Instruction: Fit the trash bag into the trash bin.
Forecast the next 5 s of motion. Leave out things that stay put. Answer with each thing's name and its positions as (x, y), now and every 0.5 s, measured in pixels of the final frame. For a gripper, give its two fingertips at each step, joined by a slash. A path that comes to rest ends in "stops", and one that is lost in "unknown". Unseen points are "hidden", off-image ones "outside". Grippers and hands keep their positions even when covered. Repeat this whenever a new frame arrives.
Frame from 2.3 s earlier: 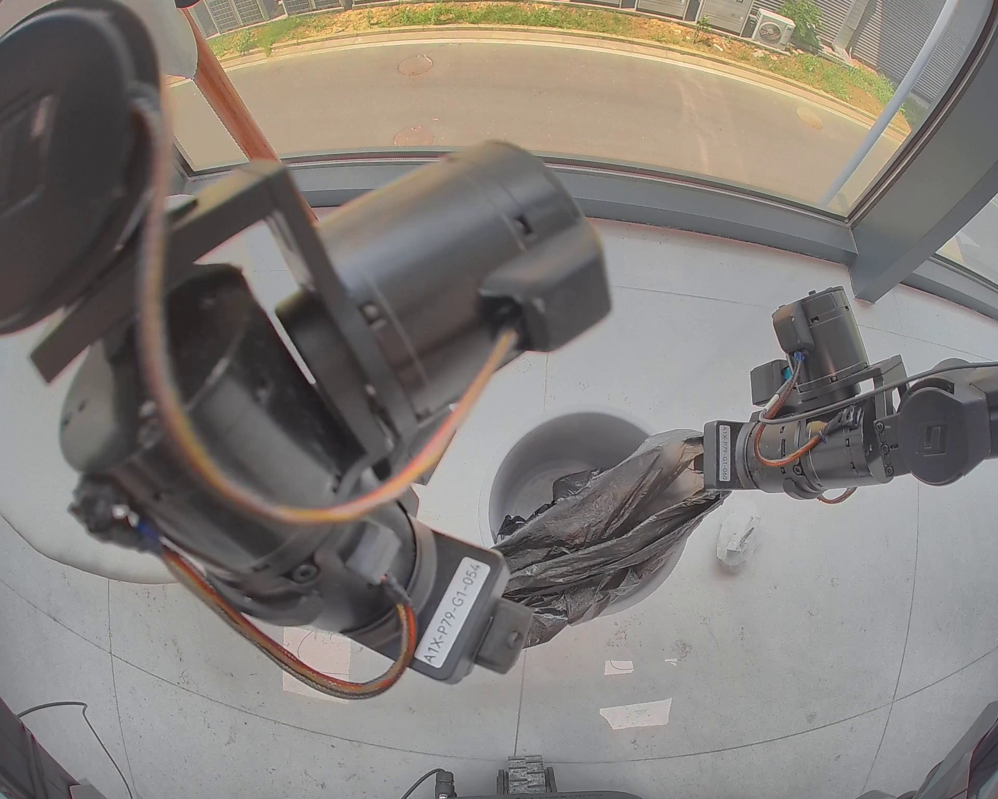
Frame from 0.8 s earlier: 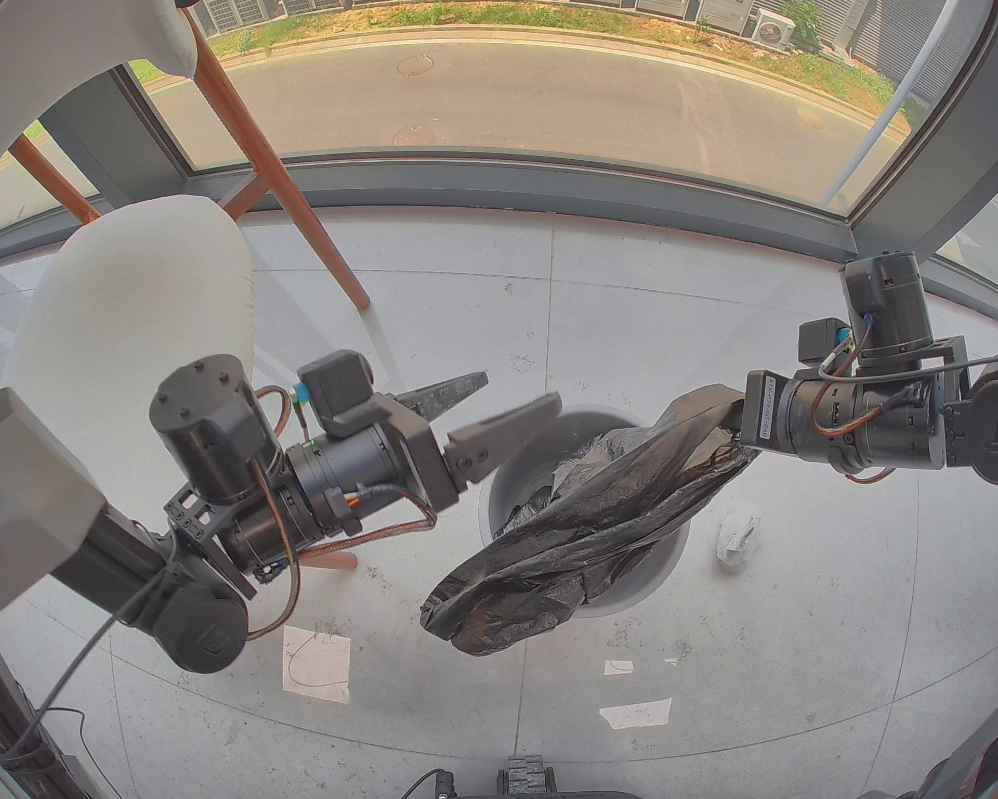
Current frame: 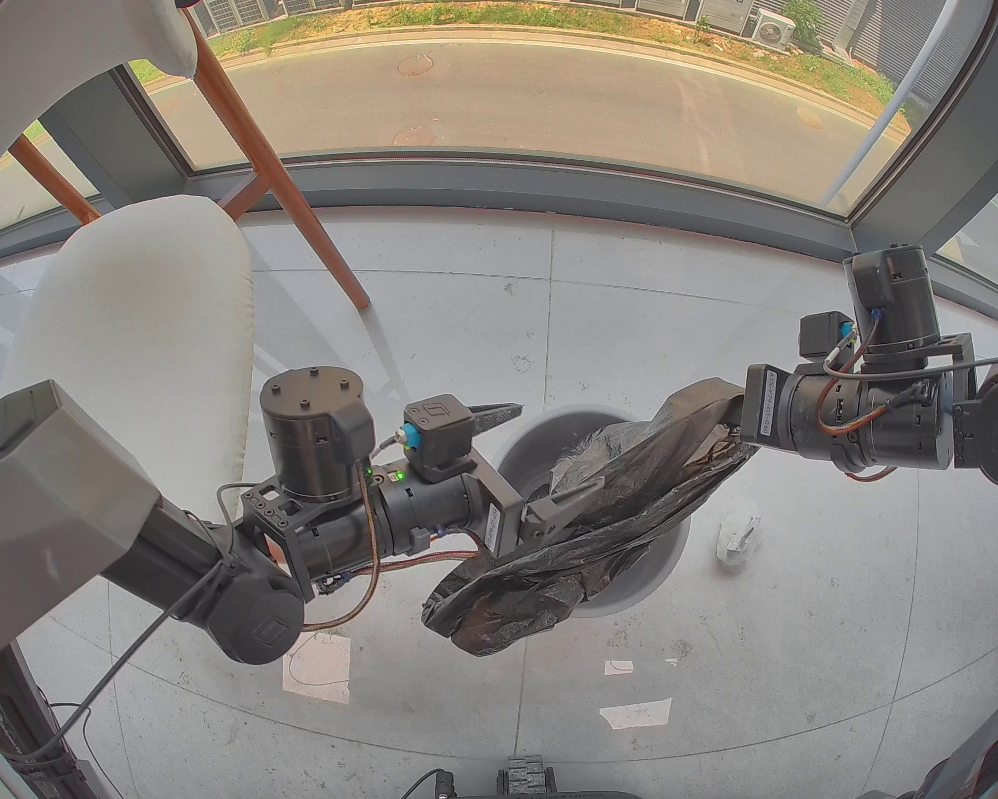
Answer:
black trash bag: (586, 520) (589, 518) (605, 517) (614, 507) (632, 460) (627, 477) (620, 485) (606, 464) (604, 455) stops
robot's left gripper: (518, 413)/(595, 480) (546, 441)/(616, 505) (544, 487)/(608, 544) (546, 499)/(596, 539) (564, 434)/(568, 435) (585, 398)/(589, 398) (570, 452)/(574, 452) (578, 424)/(582, 424) (580, 403)/(584, 403) (531, 397)/(608, 393) (527, 388)/(605, 382)
robot's right gripper: (716, 416)/(720, 416) (717, 412)/(720, 413) (720, 403)/(723, 404) (729, 385)/(732, 386) (737, 380)/(740, 381) (734, 396)/(737, 396) (718, 432)/(721, 433) (704, 420)/(711, 421) (710, 414)/(760, 425) (693, 438)/(745, 482) (607, 544)/(668, 600)

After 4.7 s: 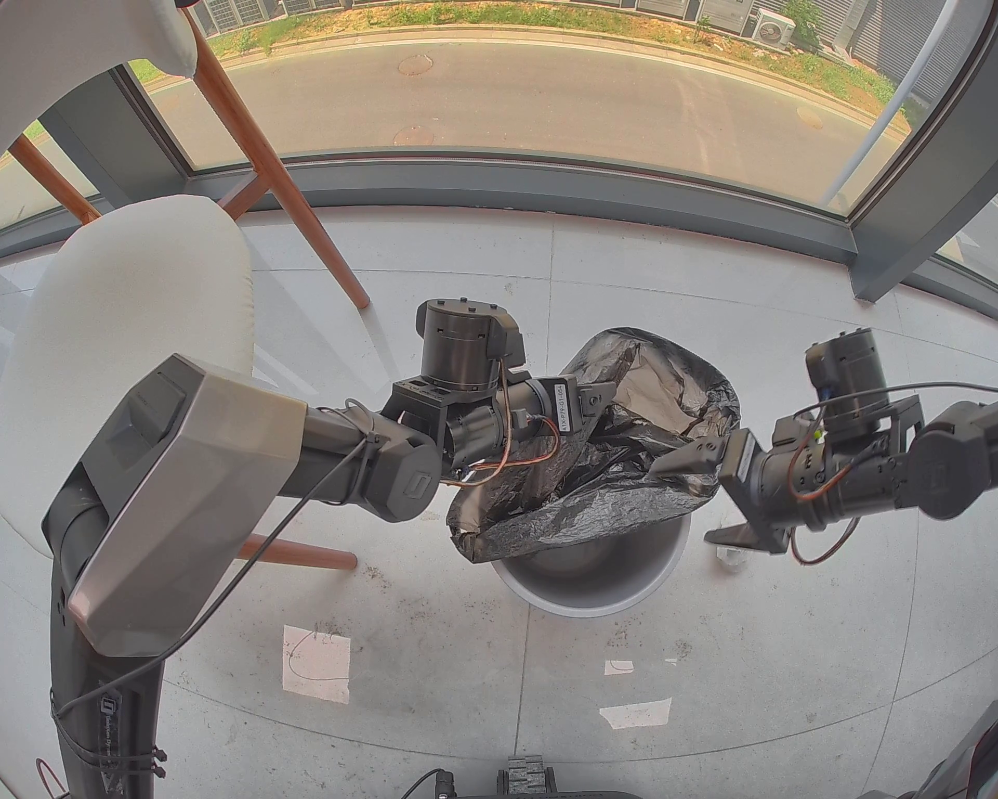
black trash bag: (599, 451) (597, 454) (594, 456) (611, 477) (622, 494) (622, 496) (622, 496) (627, 496) (616, 492) (606, 497) (597, 503)
robot's left gripper: (531, 393)/(609, 388) (526, 387)/(604, 381) (526, 387)/(604, 381) (494, 407)/(571, 406) (474, 423)/(552, 426) (535, 454)/(616, 460) (532, 471)/(602, 482) (564, 476)/(567, 476) (486, 464)/(490, 465) (488, 467)/(492, 468) (420, 495)/(474, 507)
robot's right gripper: (653, 476)/(708, 537) (584, 516)/(643, 572) (594, 489)/(626, 524) (650, 558)/(653, 559) (674, 599)/(677, 600) (673, 595)/(676, 596) (672, 592)/(675, 593) (683, 583)/(686, 584) (700, 593)/(703, 593) (685, 572)/(746, 590) (721, 535)/(780, 561)

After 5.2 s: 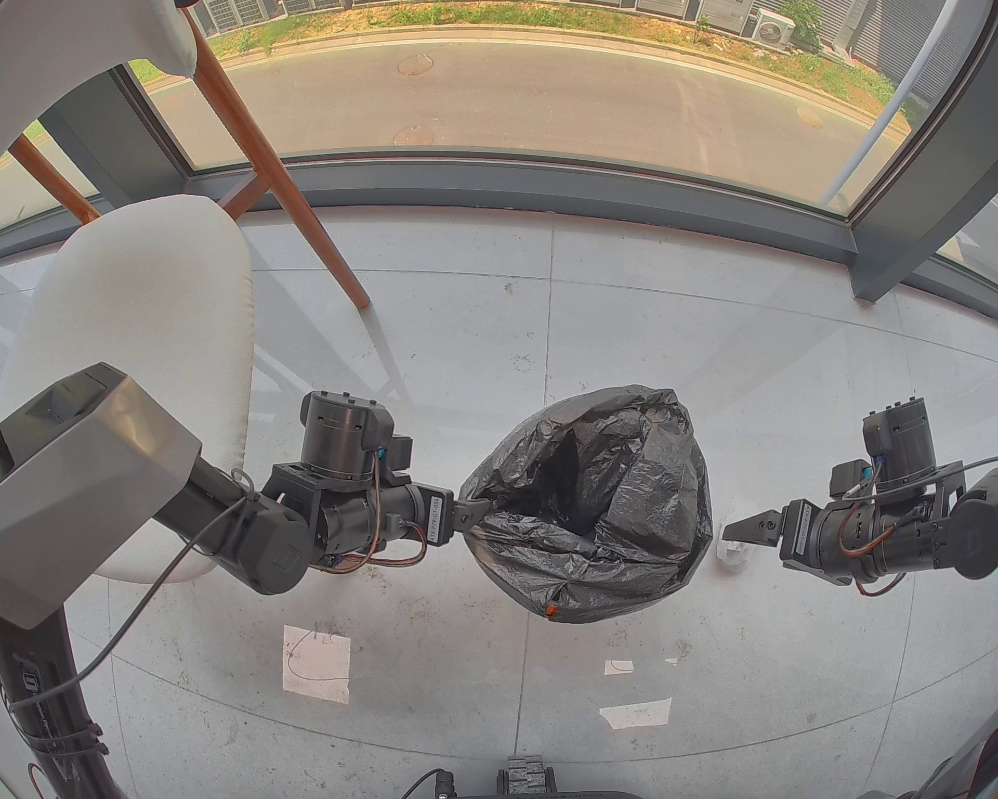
black trash bag: (593, 506) (586, 504) (588, 504) (585, 478) (582, 446) (582, 448) stops
crumpled white tissue: (738, 538) (738, 538) (738, 538) (738, 518) (734, 496) (734, 502) (770, 484) (817, 428) (689, 423) (591, 476) (591, 477)
robot's left gripper: (408, 489)/(483, 506) (439, 511)/(517, 533) (446, 463)/(531, 488) (427, 435)/(517, 446) (407, 409)/(498, 418) (395, 398)/(487, 404) (388, 395)/(481, 400) (386, 390)/(480, 399) (369, 385)/(461, 395) (334, 375)/(425, 380) (169, 395)/(242, 388)
robot's right gripper: (726, 539)/(785, 564) (733, 534)/(791, 560) (787, 500)/(841, 510) (774, 478)/(823, 489) (733, 473)/(782, 482) (739, 480)/(743, 481) (778, 454)/(780, 454) (819, 389)/(820, 390) (681, 363)/(683, 365) (679, 288)/(731, 339) (912, 277)/(940, 336)

